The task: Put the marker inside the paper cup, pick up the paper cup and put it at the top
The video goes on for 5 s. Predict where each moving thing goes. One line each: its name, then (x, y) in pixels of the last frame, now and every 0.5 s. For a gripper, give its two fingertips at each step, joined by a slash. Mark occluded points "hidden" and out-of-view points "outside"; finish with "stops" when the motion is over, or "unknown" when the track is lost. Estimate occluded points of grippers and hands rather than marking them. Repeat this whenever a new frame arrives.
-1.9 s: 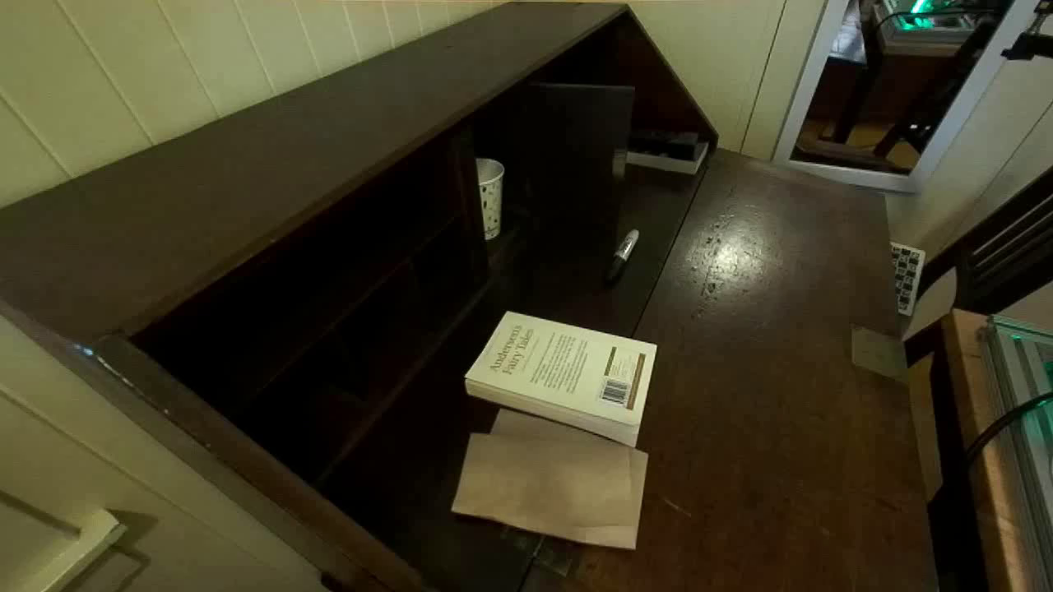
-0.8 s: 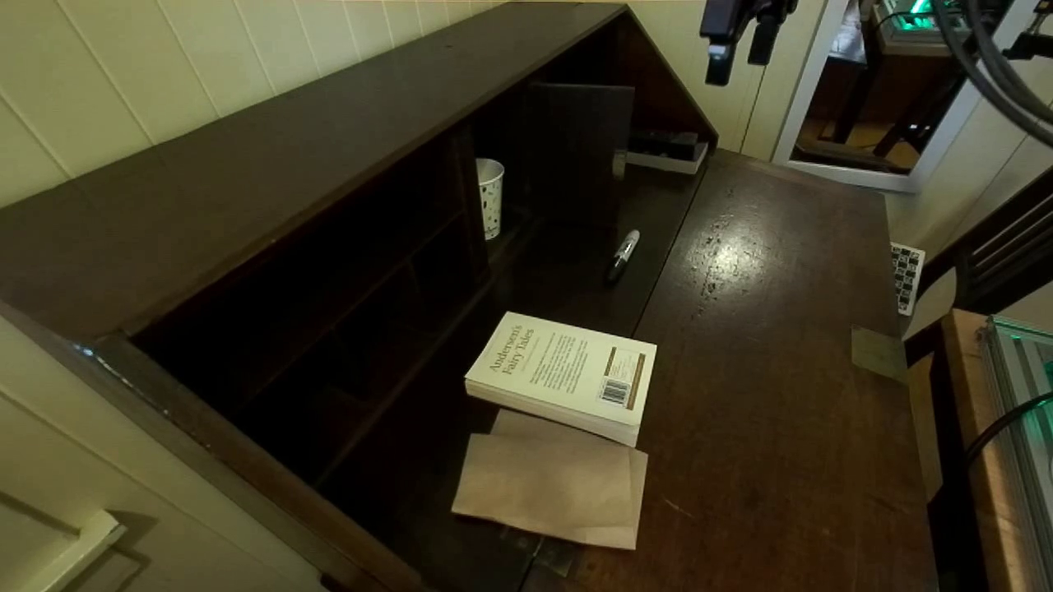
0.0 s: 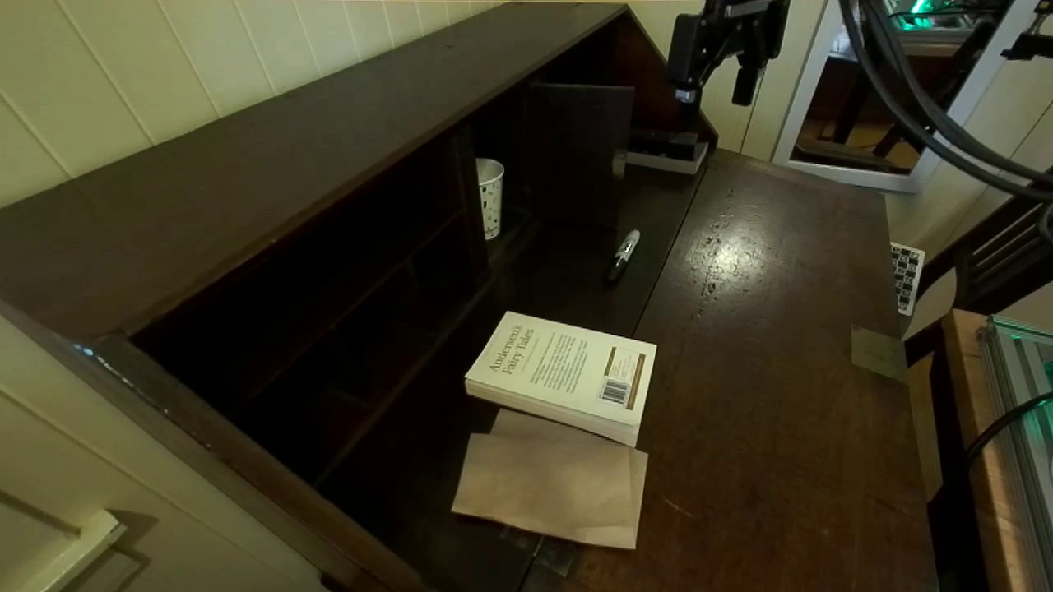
gripper: (737, 104)/(688, 123) (683, 164)/(629, 180) (668, 214)/(614, 231) (668, 218)/(615, 231) (661, 232)/(608, 240) (655, 260)/(599, 267) (649, 268)/(600, 273) (638, 267)/(597, 271) (622, 268)/(608, 270) (618, 270)/(604, 272) (621, 254)/(609, 258)

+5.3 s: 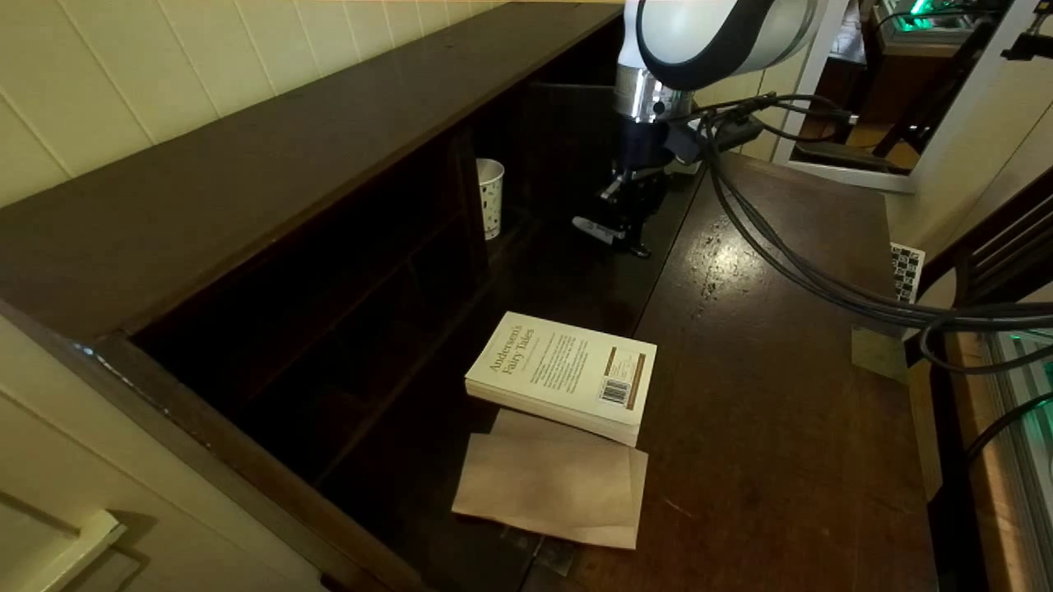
grey marker with black cap: (610, 237) (626, 231) (638, 208) (636, 180) (619, 161) (580, 163) (552, 160) (534, 154) (523, 148) (519, 150) (515, 150)
gripper: (630, 244)/(619, 249) (647, 237)/(638, 245) (661, 201)/(656, 213) (654, 173)/(653, 187) (634, 145)/(636, 160) (594, 149)/(597, 164) (566, 145)/(572, 160) (550, 133)/(556, 148) (540, 124)/(547, 140) (534, 126)/(542, 141) (527, 127)/(536, 141)

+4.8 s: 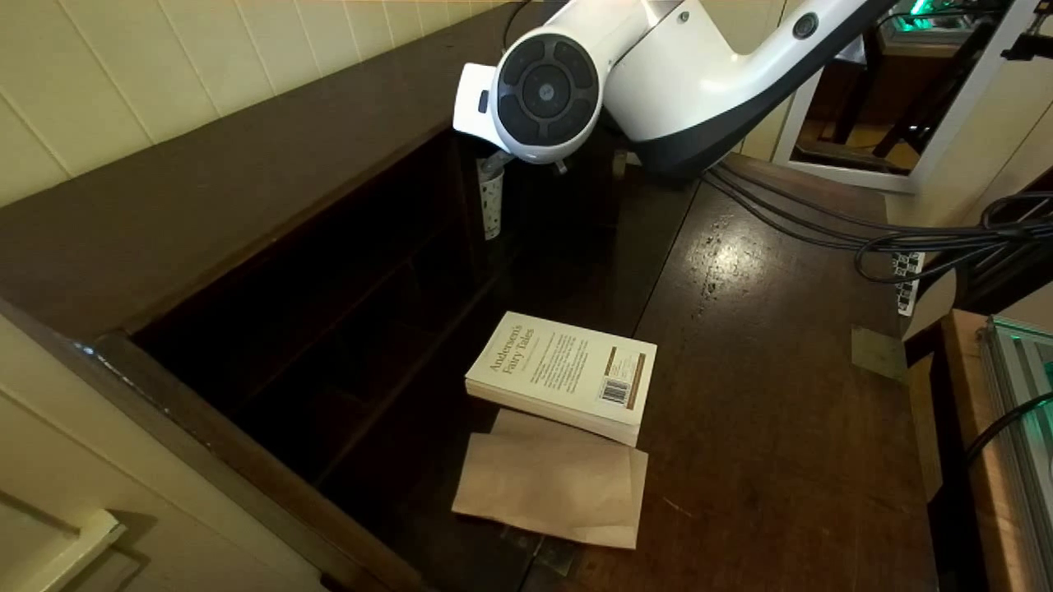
gripper: (530, 125)/(538, 140) (522, 129)/(532, 143) (516, 133)/(526, 146) (509, 138)/(520, 150) (510, 139)/(521, 151) (506, 150)/(517, 162) (499, 148)/(510, 159) (490, 149)/(501, 160) stops

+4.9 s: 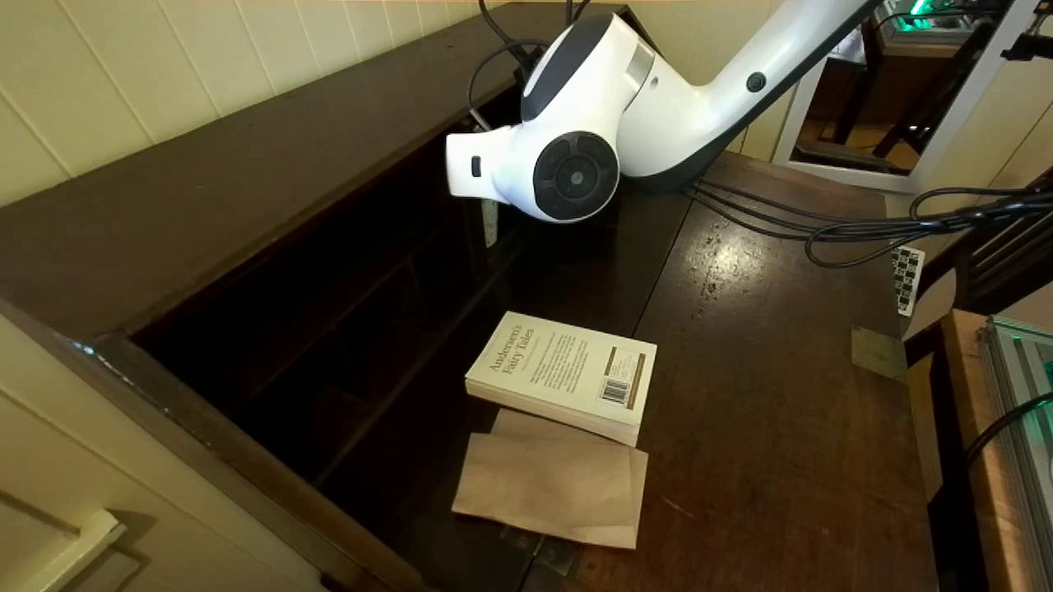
white patterned paper cup: (479, 204) (479, 204) (480, 204) (480, 204) (480, 204) (480, 204) (480, 204) (482, 204) (486, 202) (492, 196) (498, 191)
gripper: (485, 152)/(496, 164) (486, 151)/(497, 162) (481, 141)/(511, 172) (482, 140)/(519, 182) (494, 150)/(511, 174) (499, 147)/(523, 187) (500, 168)/(520, 204) (491, 175)/(515, 216) (499, 182)/(517, 210) (510, 192)/(514, 198) (516, 197)/(517, 198)

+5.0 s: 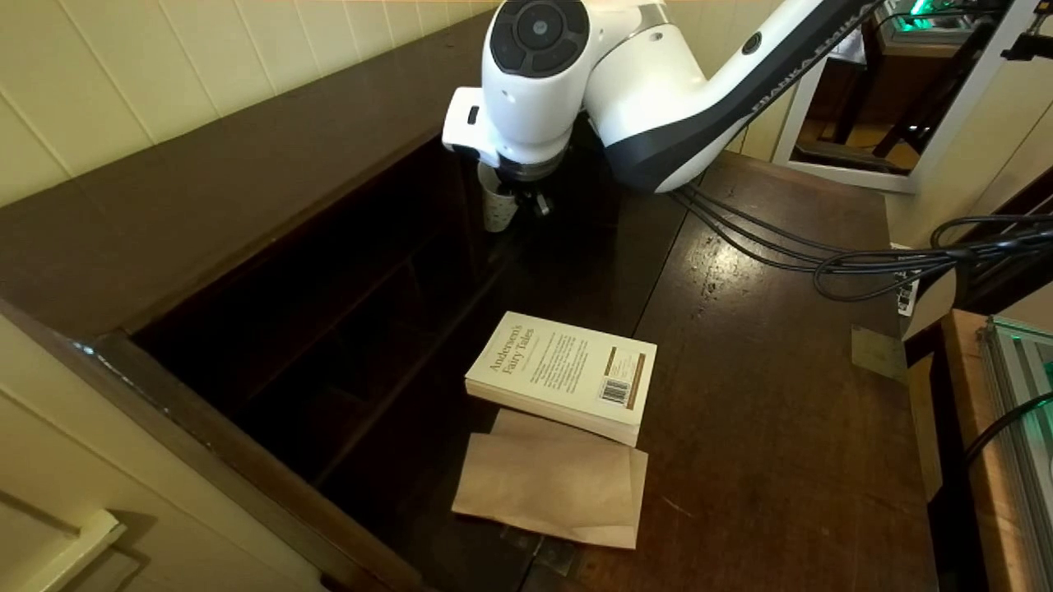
white patterned paper cup: (498, 191) (518, 192) (558, 190) (593, 170) (611, 126) (625, 73) (625, 57) (625, 40) (623, 25) (605, 15) (589, 0)
gripper: (516, 197)/(517, 198) (528, 195)/(529, 197) (570, 189)/(570, 191) (605, 167)/(605, 169) (621, 116)/(621, 118) (642, 52)/(642, 54) (649, 7)/(649, 9) (648, 10)/(648, 12) (641, 1)/(641, 2) outside outside

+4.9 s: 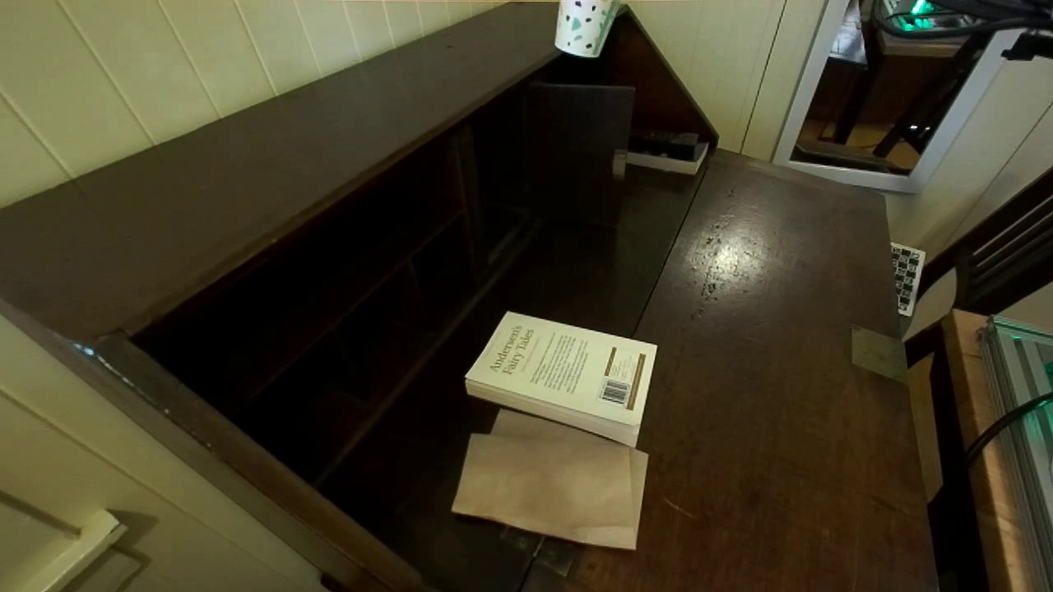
white patterned paper cup: (592, 0) (568, 0) (531, 0) (504, 4) (496, 12) stops

